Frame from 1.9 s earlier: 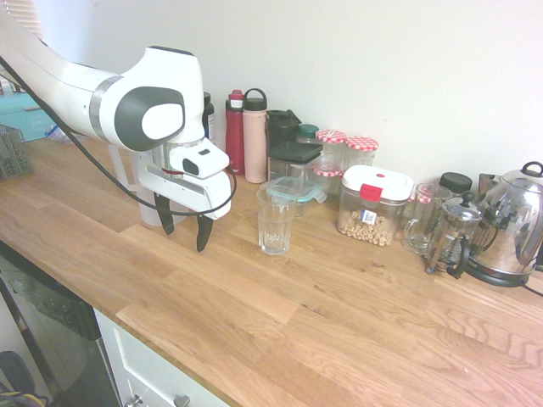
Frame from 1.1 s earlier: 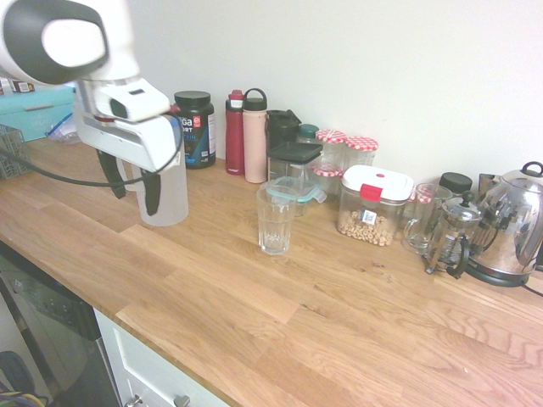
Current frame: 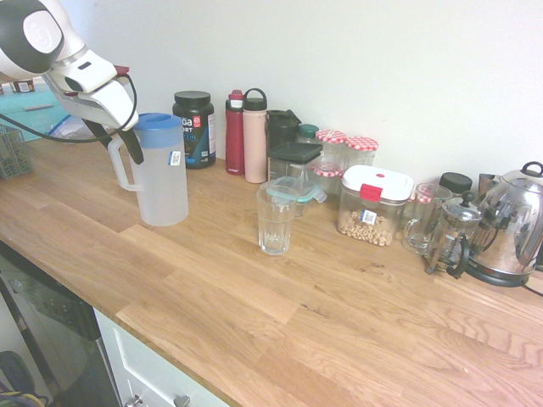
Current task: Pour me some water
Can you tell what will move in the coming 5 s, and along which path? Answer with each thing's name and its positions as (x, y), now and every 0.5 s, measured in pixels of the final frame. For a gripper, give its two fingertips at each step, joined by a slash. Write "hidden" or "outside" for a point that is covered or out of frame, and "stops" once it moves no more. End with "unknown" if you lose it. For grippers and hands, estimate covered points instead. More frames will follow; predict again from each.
translucent pitcher with blue lid: (156, 168) (157, 168) (160, 169) (160, 169) (153, 162) (186, 174) (248, 201) (306, 220) (337, 211) (336, 208) (334, 204)
gripper: (138, 157)/(115, 148) (148, 160)/(126, 150) (142, 160)/(128, 154) (138, 160)/(133, 158) (135, 153)/(133, 152) (134, 155)/(130, 154) (235, 197)/(230, 197) (333, 179)/(329, 180) (358, 167)/(354, 168) (347, 168)/(344, 170) (335, 153)/(333, 156)

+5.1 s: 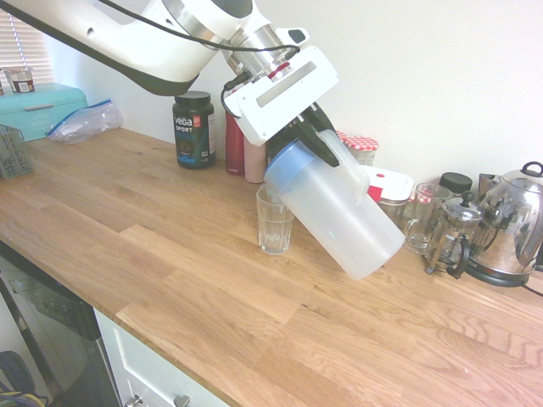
translucent pitcher with blue lid: (333, 203) (344, 206) (343, 212) (331, 191) (305, 188) (263, 200) (205, 192) (147, 175) (126, 160) (134, 160) (141, 166)
gripper: (336, 153)/(334, 156) (346, 149)/(344, 152) (347, 158)/(345, 160) (358, 128)/(355, 130) (338, 151)/(333, 152) (303, 185)/(298, 185) (255, 188)/(250, 189) (150, 153)/(146, 154) (115, 147)/(112, 148) (141, 144)/(138, 145) (136, 159)/(134, 160)

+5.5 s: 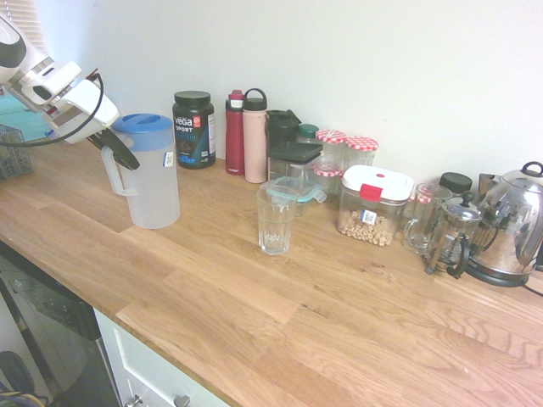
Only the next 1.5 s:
gripper: (135, 162)/(133, 163) (129, 172)/(127, 172) (120, 170)/(108, 172) (63, 189)/(34, 189)

